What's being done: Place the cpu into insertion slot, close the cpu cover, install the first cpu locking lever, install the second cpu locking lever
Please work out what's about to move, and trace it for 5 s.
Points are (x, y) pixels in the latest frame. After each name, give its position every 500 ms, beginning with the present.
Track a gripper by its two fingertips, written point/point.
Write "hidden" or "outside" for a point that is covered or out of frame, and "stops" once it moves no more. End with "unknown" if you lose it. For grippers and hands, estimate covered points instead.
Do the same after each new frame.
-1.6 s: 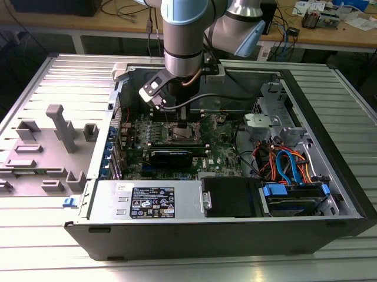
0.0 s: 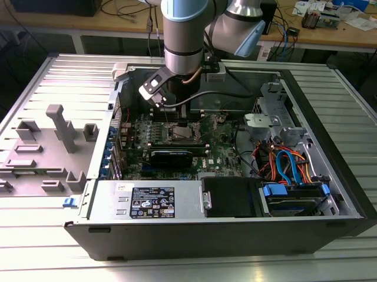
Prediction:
gripper: (183, 126)/(183, 126) (183, 125)/(183, 125) (183, 124)/(183, 124) (183, 123)/(183, 123) (184, 121)/(183, 121) (184, 120)/(184, 120) stops

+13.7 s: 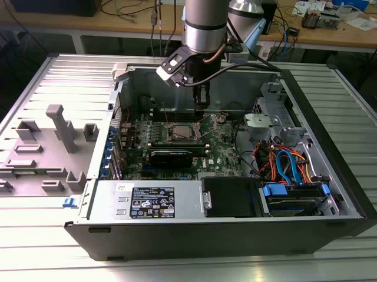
gripper: (199, 116)/(199, 116) (199, 116)/(199, 116) (200, 116)/(200, 116) (200, 116)/(200, 116) (201, 116)/(201, 116) (203, 116)/(203, 116) (206, 116)/(206, 116) (208, 116)/(208, 116) stops

